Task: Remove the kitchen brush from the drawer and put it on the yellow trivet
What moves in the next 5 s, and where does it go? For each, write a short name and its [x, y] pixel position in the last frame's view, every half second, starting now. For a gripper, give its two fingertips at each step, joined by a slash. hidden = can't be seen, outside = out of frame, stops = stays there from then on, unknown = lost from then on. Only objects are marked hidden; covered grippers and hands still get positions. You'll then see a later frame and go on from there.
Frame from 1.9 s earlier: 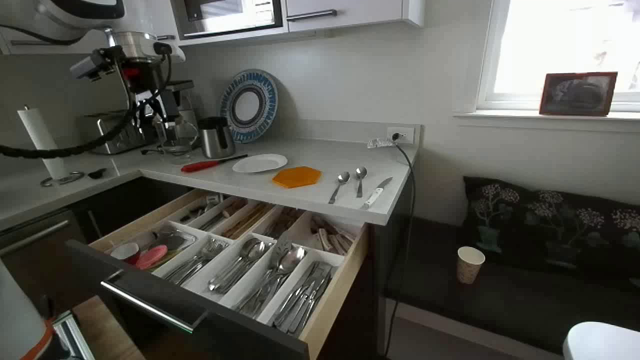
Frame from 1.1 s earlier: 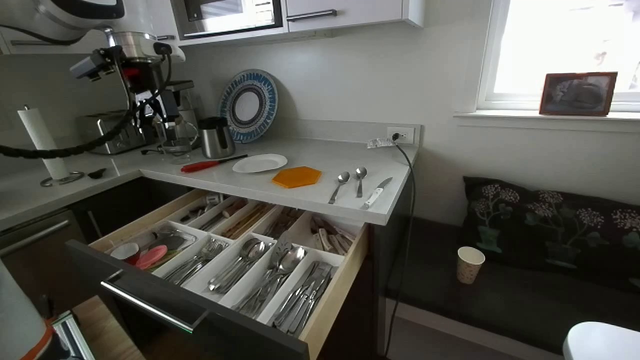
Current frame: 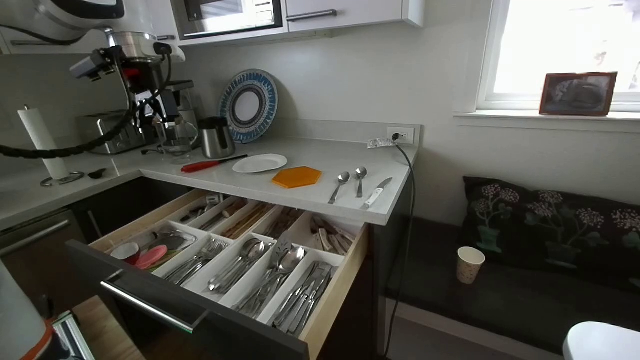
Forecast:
gripper: [173, 140]/[153, 144] [173, 140]/[153, 144] [156, 156]/[134, 158] [148, 196]/[130, 194] [159, 232]/[143, 226] [159, 233]/[143, 227] [156, 239]/[147, 230] [164, 242]/[159, 231] [168, 250]/[164, 238] [172, 254]/[169, 245] [173, 258]/[170, 249]

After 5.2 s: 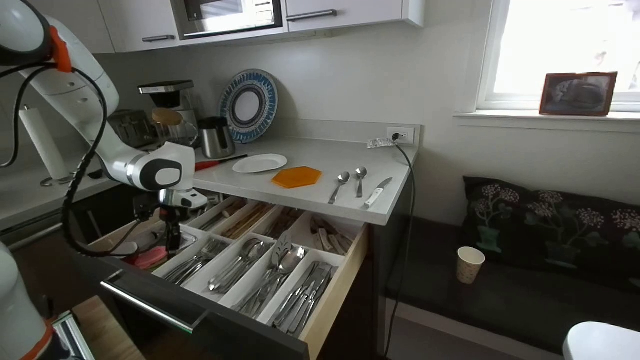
gripper: [173, 259]/[170, 251] [173, 258]/[171, 251] [179, 256]/[177, 249] [180, 255]/[179, 252] [182, 247]/[181, 244] [176, 239]/[175, 237] [189, 213]/[187, 211] [180, 230]/[174, 224] [179, 245]/[172, 234] [181, 250]/[176, 242] [184, 253]/[180, 246]

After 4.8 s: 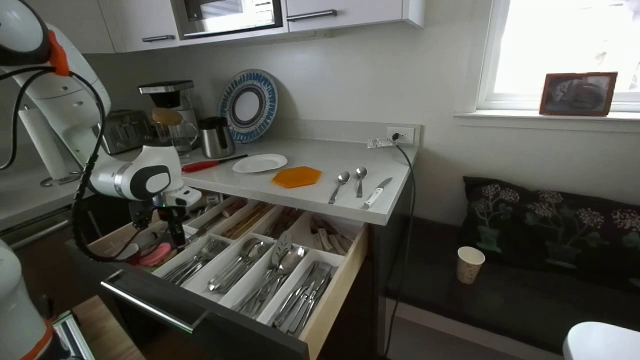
kitchen brush with metal handle: [175, 252] [177, 249] [182, 240] [194, 214] [203, 192] [204, 189] [234, 178] [250, 172] [254, 170] [263, 164] [274, 164]
gripper: [182, 252]/[179, 244] [185, 251]/[184, 248] [188, 238]/[187, 236] [199, 215]/[198, 213] [205, 199]/[204, 198] [205, 196]/[204, 195] [239, 180]/[238, 179] [257, 178]/[257, 178] [257, 175]/[258, 175] [265, 168]/[266, 168] [274, 172]/[276, 171]

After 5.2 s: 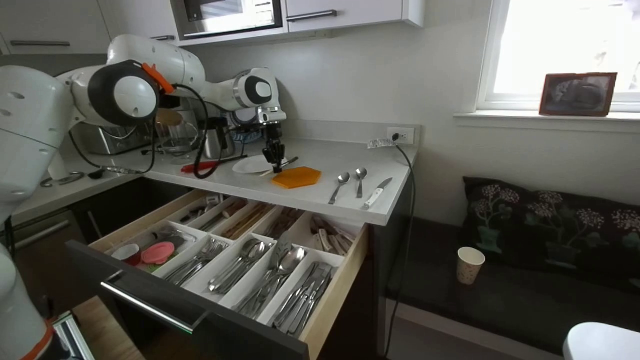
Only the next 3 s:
kitchen brush with metal handle: [279, 166] [290, 166] [295, 171] [297, 176] stops
gripper: [278, 173]/[280, 172] [291, 171]/[294, 170] [294, 175]/[298, 173] [293, 166]/[300, 162] [283, 143]/[288, 139] [267, 133]/[264, 133] [248, 140]/[236, 143]

